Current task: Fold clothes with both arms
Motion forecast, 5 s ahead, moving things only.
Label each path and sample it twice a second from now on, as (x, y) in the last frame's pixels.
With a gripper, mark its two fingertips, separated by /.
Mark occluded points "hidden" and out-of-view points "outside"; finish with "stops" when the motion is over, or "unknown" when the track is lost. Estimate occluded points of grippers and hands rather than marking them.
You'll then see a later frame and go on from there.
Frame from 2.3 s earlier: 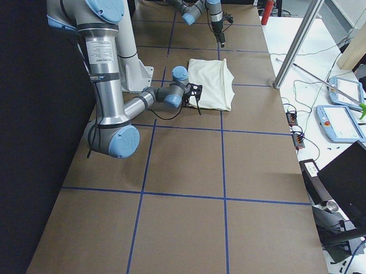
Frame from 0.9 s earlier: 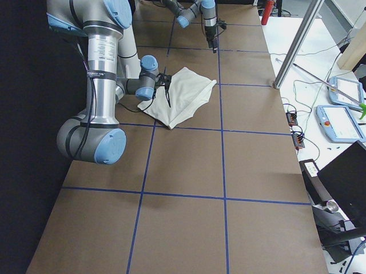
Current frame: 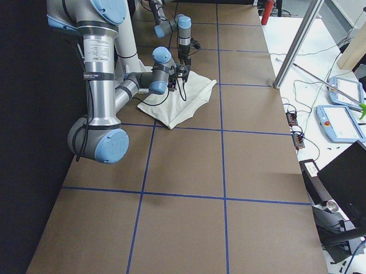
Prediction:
cream cloth garment: (178, 97) (178, 97) (178, 97) (186, 93) (197, 88) (208, 83) stops
robot's left gripper: (182, 66)/(187, 71) (182, 67)/(186, 72) (183, 69)/(185, 71) (188, 68)/(188, 68) (212, 62)/(212, 62) (233, 63)/(233, 63) (238, 67)/(239, 68) (236, 59)/(240, 64) (226, 45)/(228, 51) (217, 39)/(219, 43) (216, 39)/(218, 43)
robot's right gripper: (179, 75)/(176, 89) (180, 75)/(176, 89) (180, 76)/(176, 90) (180, 76)/(176, 90) (180, 77)/(177, 90) (182, 77)/(178, 91) (182, 78)/(178, 92) (182, 84)/(179, 97) (184, 84)/(182, 95) (180, 85)/(179, 94) (177, 88)/(177, 97)

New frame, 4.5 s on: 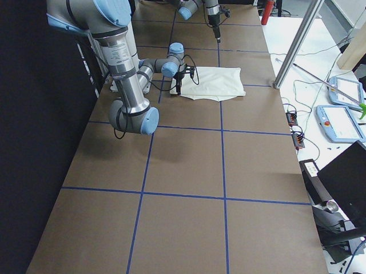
robot's left gripper: (217, 39)/(219, 43) (216, 39)/(218, 43) (216, 40)/(218, 44) (214, 41)/(216, 46) (212, 43)/(214, 48) (212, 43)/(214, 48) (212, 43)/(214, 48) (212, 43)/(214, 48) (212, 44)/(213, 49) (211, 45)/(212, 49) (209, 46)/(210, 50)
robot's right gripper: (180, 85)/(179, 94) (177, 89)/(177, 97) (177, 90)/(176, 98) (177, 91)/(177, 99) (180, 99)/(181, 107) (185, 91)/(185, 100) (185, 88)/(186, 96) (183, 91)/(184, 99) (184, 93)/(185, 101) (186, 99)/(187, 107) (192, 91)/(192, 99)

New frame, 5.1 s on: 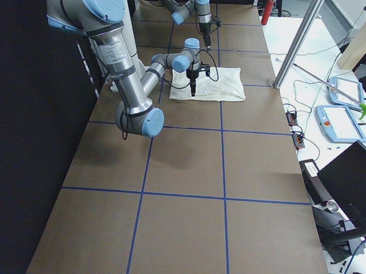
robot's left gripper: (207, 47)/(209, 52) (186, 59)/(191, 63) (176, 65)/(181, 69) (172, 67)/(176, 71) (172, 67)/(175, 71) (173, 69)/(174, 70) (173, 67)/(173, 67) (171, 65)/(171, 65) stops
robot's right gripper: (193, 88)/(193, 96) (193, 76)/(192, 87) (190, 73)/(188, 84) (190, 73)/(188, 84) (189, 73)/(188, 84) (189, 73)/(188, 84) (188, 73)/(186, 84) (179, 77)/(172, 86) (173, 84)/(165, 92) (175, 87)/(166, 95) (174, 89)/(166, 96)

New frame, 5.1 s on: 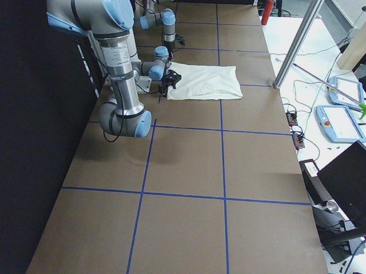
cream cloth garment: (204, 82) (204, 82) (204, 82) (204, 82) (201, 81) (198, 80) (198, 80) (205, 81) (210, 81) (214, 80) (214, 80)
robot's left gripper: (170, 65)/(170, 65) (170, 65)/(170, 65) (170, 65)/(170, 65) (170, 65)/(170, 66) (169, 64)/(169, 64) (161, 60)/(161, 61) (166, 58)/(166, 58) (189, 52)/(189, 52) (211, 58)/(211, 58) (218, 61)/(218, 61) (225, 59)/(226, 60)
robot's right gripper: (174, 89)/(166, 96) (173, 89)/(165, 96) (173, 89)/(167, 94) (172, 90)/(172, 90) (172, 86)/(171, 87) (162, 82)/(162, 83) (170, 79)/(170, 79) (194, 74)/(194, 75) (217, 80)/(217, 80) (223, 85)/(223, 85) (232, 81)/(228, 88)

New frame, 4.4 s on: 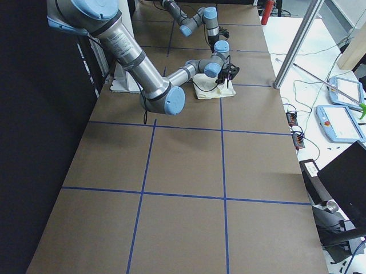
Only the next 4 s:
robot's left gripper: (216, 61)/(217, 61) (223, 60)/(224, 61) (229, 50)/(234, 53) (230, 26)/(232, 30) outside/(226, 2) outside outside outside outside
robot's right gripper: (223, 85)/(222, 85) (230, 83)/(227, 88) (238, 79)/(231, 89) (243, 96)/(240, 108) (233, 138)/(238, 153) (208, 172)/(212, 193) (204, 175)/(206, 196) stops

